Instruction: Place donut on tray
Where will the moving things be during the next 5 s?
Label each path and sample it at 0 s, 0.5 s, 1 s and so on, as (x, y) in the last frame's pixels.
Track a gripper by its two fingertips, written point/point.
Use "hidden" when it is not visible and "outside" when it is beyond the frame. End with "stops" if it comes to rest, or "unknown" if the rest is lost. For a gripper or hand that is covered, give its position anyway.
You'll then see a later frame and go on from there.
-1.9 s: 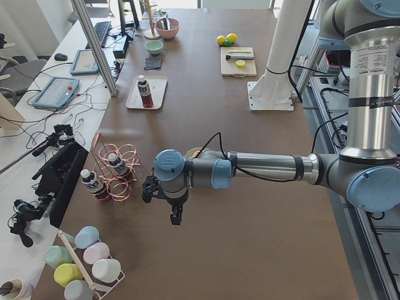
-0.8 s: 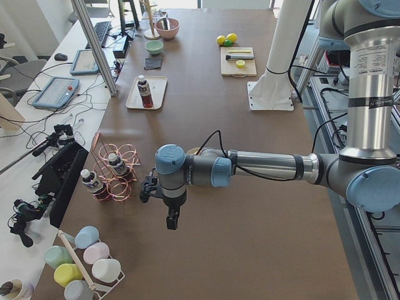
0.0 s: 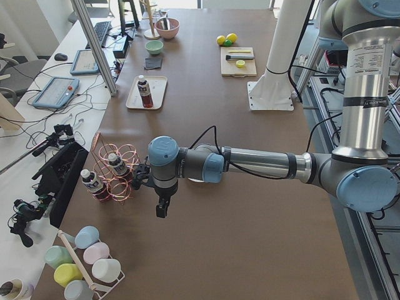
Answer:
yellow glazed donut: hidden hidden hidden (203, 159) (203, 158) (201, 150) (197, 132) hidden hidden (197, 75) (196, 68)
round white plate: (201, 168) (201, 165) (202, 163) (202, 161) (202, 160) (201, 153) (197, 136) (195, 115) (196, 93) (198, 76) (197, 70)
robot's left gripper: (164, 214)/(171, 193) (163, 198)/(171, 178) (171, 192)/(178, 174) (183, 189)/(188, 172) (190, 187)/(195, 175) (194, 178)/(194, 177) (192, 158)/(192, 157) (189, 132)/(189, 131) (196, 105)/(196, 104) (202, 86)/(201, 86) (201, 79)/(201, 79)
robot's right gripper: (205, 1)/outside (204, 1)/outside (205, 3)/(203, 0) (203, 8)/(203, 5) (202, 10)/(202, 6) (202, 10)/(202, 6) (202, 10)/(202, 6) (201, 10)/(202, 6) (197, 15)/(200, 12) (195, 26)/(199, 24) (194, 38)/(200, 37)

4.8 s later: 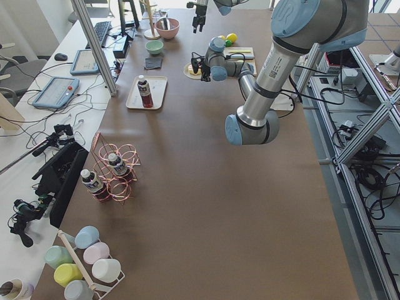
yellow glazed donut: (196, 69) (196, 67) (195, 66) (195, 65) (195, 65) (195, 65) hidden hidden hidden hidden (157, 66)
round white plate: (197, 71) (196, 69) (196, 67) (196, 66) (196, 66) (196, 66) (196, 66) (197, 65) (198, 65) (184, 65) (163, 67)
robot's left gripper: (202, 81)/(202, 80) (202, 77)/(201, 77) (201, 76)/(201, 76) (201, 77)/(201, 76) (201, 77)/(201, 76) (201, 77)/(201, 76) (202, 76)/(201, 76) (202, 77)/(202, 76) (200, 84)/(200, 76) (189, 102)/(191, 87) (179, 119)/(183, 103)
robot's right gripper: (194, 35)/(199, 33) (199, 44)/(205, 43) (202, 53)/(210, 52) (207, 59)/(215, 58) (208, 62)/(214, 61) (209, 63)/(213, 63) (210, 63)/(212, 63) (211, 62)/(211, 62) (211, 62)/(211, 62) (202, 61)/(202, 61) (179, 66)/(179, 66)

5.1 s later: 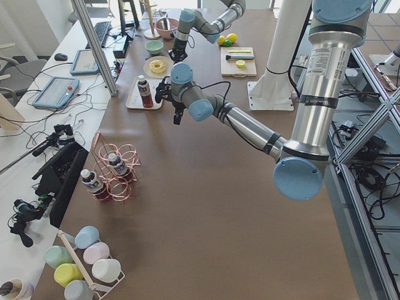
yellow glazed donut: (157, 66) (144, 73) (144, 80) (145, 83) (146, 85) stops
round white plate: (158, 67) (144, 74) (144, 81) (145, 84) (146, 86) stops
robot's left gripper: (178, 122)/(182, 106) (173, 132)/(179, 116) (173, 132)/(179, 115) (173, 132)/(179, 114) (171, 139)/(179, 122) (158, 168)/(169, 151) (153, 198)/(166, 179) (157, 219)/(170, 198) (163, 235)/(175, 212) (165, 243)/(175, 220) (157, 238)/(166, 215)
robot's right gripper: (174, 67)/(175, 67) (159, 74)/(160, 74) (158, 81)/(159, 82) (158, 81)/(166, 81) (161, 64)/(172, 64) (174, 44)/(184, 41) (186, 21)/(192, 15) (196, 4)/outside (201, 2)/outside (201, 5)/outside (201, 6)/outside

